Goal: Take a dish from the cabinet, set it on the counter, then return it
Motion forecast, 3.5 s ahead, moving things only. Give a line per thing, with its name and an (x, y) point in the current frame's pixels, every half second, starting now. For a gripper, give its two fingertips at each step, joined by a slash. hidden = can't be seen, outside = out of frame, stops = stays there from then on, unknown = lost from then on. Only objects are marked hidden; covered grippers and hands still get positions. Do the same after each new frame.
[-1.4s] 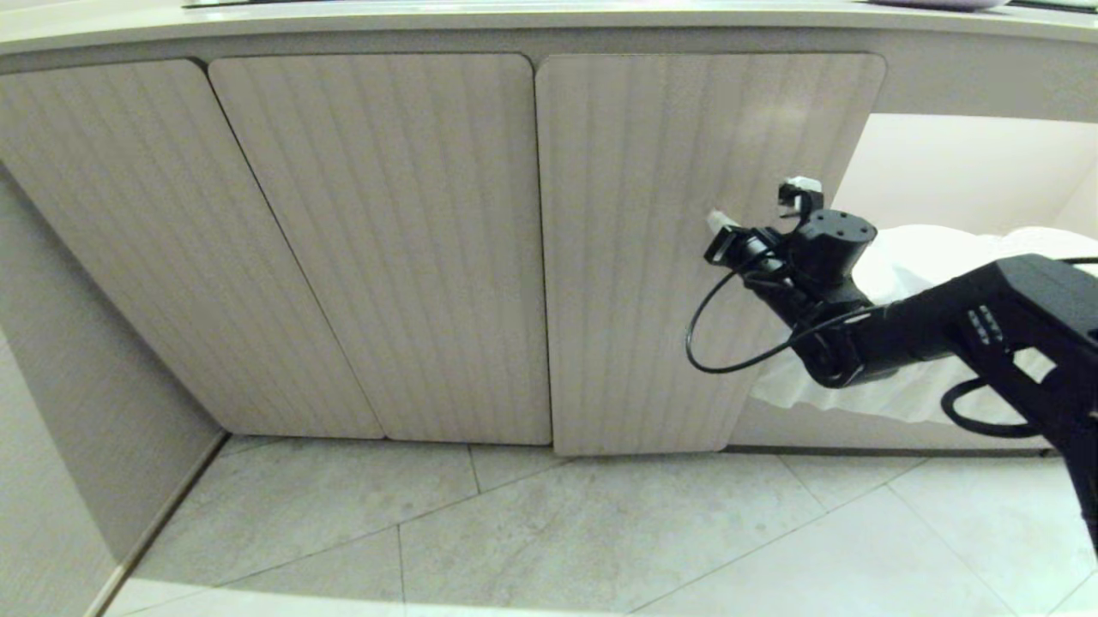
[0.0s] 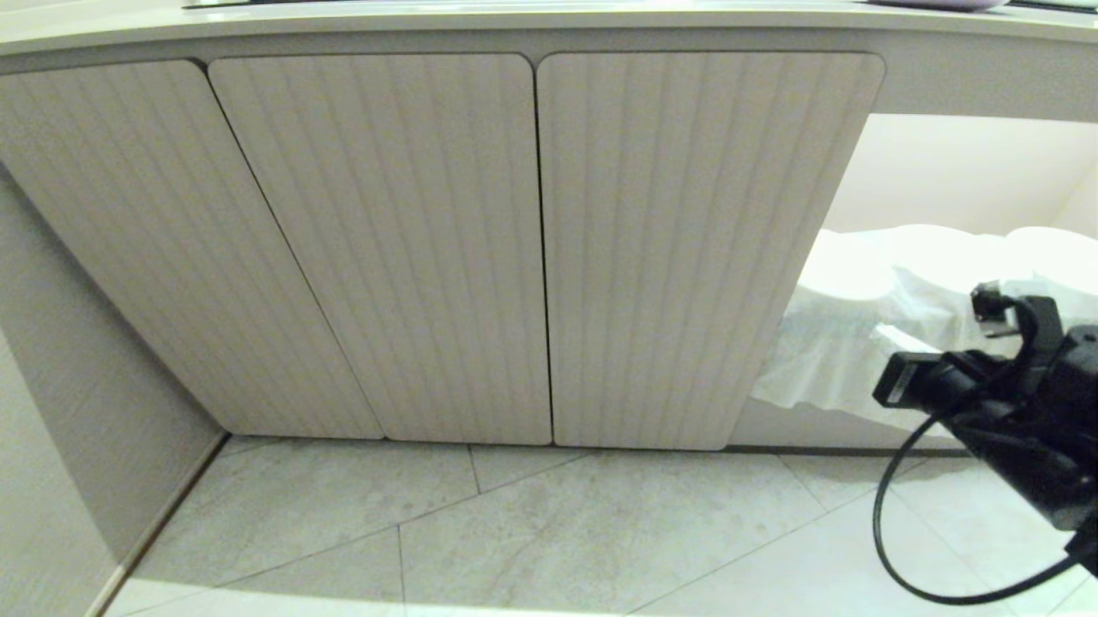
robot's right gripper: (881, 338)/(884, 338) (987, 419)/(991, 419) (1061, 513)/(1065, 513) outside outside stops

